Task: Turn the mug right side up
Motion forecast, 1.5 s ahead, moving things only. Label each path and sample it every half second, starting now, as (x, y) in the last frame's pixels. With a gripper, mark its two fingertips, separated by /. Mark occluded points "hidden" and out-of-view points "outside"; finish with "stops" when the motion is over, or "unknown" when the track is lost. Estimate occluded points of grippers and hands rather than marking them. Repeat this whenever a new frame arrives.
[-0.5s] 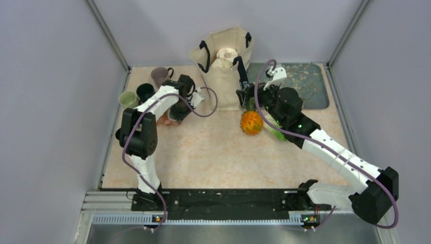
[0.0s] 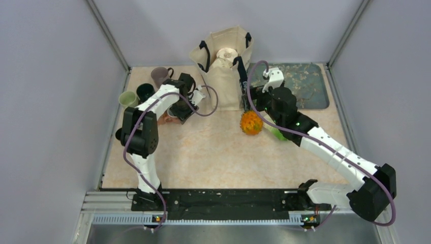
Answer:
robot's left gripper: (178, 118)/(183, 124) (169, 93)/(182, 102) (139, 118)/(157, 118) (139, 129)/(157, 126)
robot's right gripper: (243, 95)/(264, 91) (261, 95)/(282, 95) (278, 120)/(299, 121) (282, 121)/(303, 124)

